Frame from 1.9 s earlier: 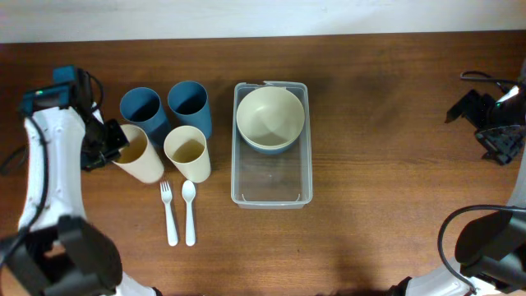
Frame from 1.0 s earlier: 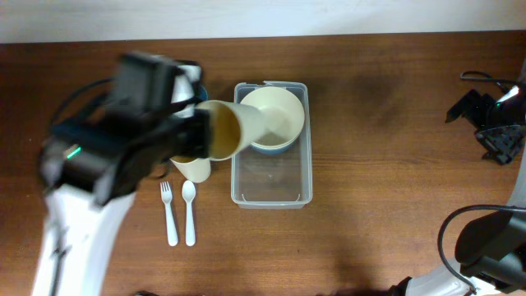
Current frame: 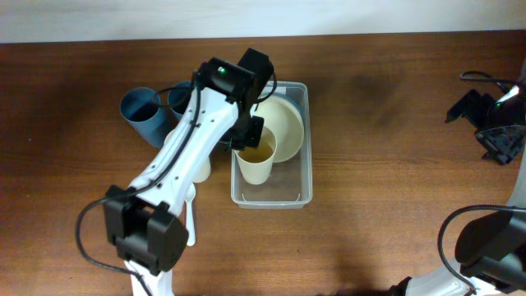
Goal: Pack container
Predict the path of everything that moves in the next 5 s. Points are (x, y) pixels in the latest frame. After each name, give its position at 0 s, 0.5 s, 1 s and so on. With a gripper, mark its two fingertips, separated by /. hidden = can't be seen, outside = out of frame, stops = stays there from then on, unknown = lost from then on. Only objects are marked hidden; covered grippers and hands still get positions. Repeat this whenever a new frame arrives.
cream cup: (188, 153) (188, 153) (188, 153) (188, 153) (188, 153) (188, 153) (188, 153) (197, 148) (211, 141) (225, 133) (232, 133)
robot's left gripper: (237, 147)/(237, 147) (237, 148)/(237, 148) (236, 148)/(236, 148) (230, 144)/(239, 146) (227, 137)/(242, 140) (173, 114)/(215, 116) (149, 146)/(184, 144) (166, 161)/(188, 157) (179, 166)/(179, 166) (185, 129)/(185, 129) (211, 130)/(212, 130)

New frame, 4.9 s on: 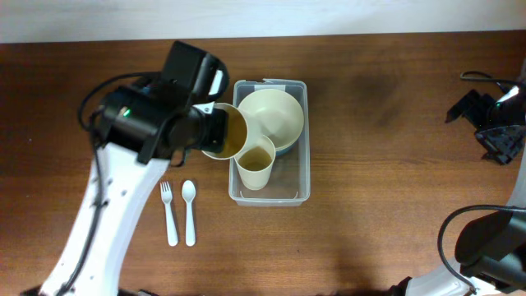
cream cup: (230, 132) (241, 137) (249, 158) stops
robot's left gripper: (208, 130)/(209, 130) (221, 134)/(221, 134) (213, 140)/(234, 145) (230, 153)/(238, 155) (257, 172)/(267, 177) (257, 189)/(263, 193) (258, 202)/(264, 207) (255, 196)/(260, 200) (252, 203)/(257, 208) (260, 194)/(266, 199) (257, 191)/(262, 196)

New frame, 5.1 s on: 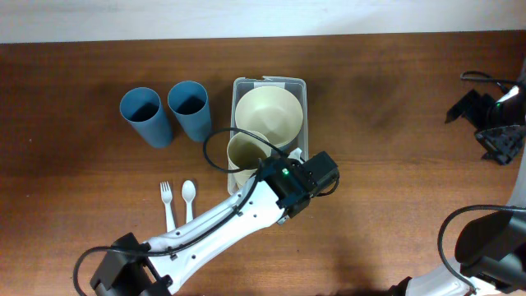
cream cup: (249, 164) (249, 164) (249, 164) (249, 164) (251, 164) (252, 164) (252, 160) (251, 155) (253, 152) (254, 148) (257, 147)
cream cup: (249, 159) (249, 159) (249, 159) (249, 159) (251, 159) (253, 159) (252, 154) (251, 149) (252, 146) (254, 143) (256, 141)
robot's left gripper: (257, 190)/(263, 195) (252, 192)/(257, 196) (229, 182)/(242, 185) (205, 132)/(221, 129) (222, 144)/(237, 143) (234, 155)/(244, 155) (233, 144)/(241, 144) (232, 135)/(240, 135) (235, 139)/(238, 139) (231, 141)/(236, 141) (230, 132)/(239, 133)

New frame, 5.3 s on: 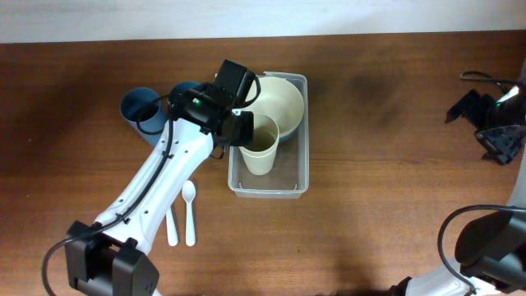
blue cup: (146, 117) (146, 117) (146, 117) (150, 118) (159, 120) (193, 110) (226, 104) (255, 117) (261, 125) (258, 131) (259, 134)
robot's left gripper: (229, 132)/(240, 133) (203, 107)/(236, 107) (115, 114)/(144, 102) (135, 128)/(155, 120) (144, 129)/(144, 129) (129, 101)/(129, 101) (213, 104)/(214, 104) (237, 114)/(238, 114) (239, 112)/(239, 113) (232, 123)/(239, 124) (172, 94)/(198, 94)

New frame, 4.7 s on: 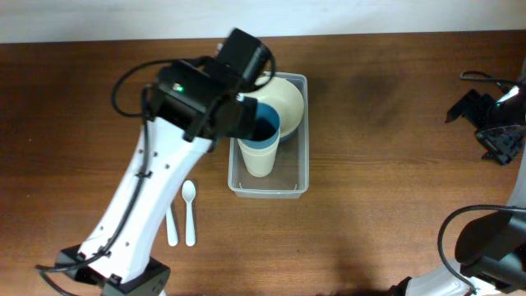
blue cup: hidden (199, 110) (199, 110) (202, 111) (208, 91) (220, 93) (230, 104) (239, 108) (246, 111) stops
robot's left gripper: (217, 116)/(238, 120) (154, 92)/(180, 89) (169, 100)/(189, 96) (192, 115)/(192, 115) (183, 90)/(184, 90) (198, 89)/(200, 89) (214, 114)/(215, 114) (220, 108)/(221, 109) (229, 108)/(230, 108) (223, 106)/(225, 106) (231, 110)/(233, 110)

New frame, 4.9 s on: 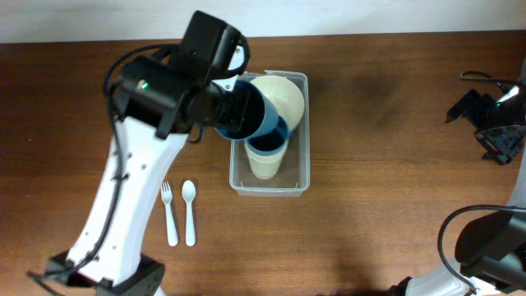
blue cup: (245, 111) (257, 122) (264, 128) stops
white plastic fork: (169, 213) (169, 213) (169, 213) (169, 213) (169, 213) (169, 213) (173, 213) (172, 209) (182, 175) hidden hidden
robot's left gripper: (229, 108)/(231, 108) (223, 111)/(240, 116) (171, 106)/(203, 111) (106, 165)/(142, 156) (150, 204)/(177, 196) (159, 213)/(183, 207) (172, 215)/(174, 214) (166, 202)/(169, 201) (193, 174)/(197, 175) (241, 194)/(243, 198) (274, 185)/(274, 189)

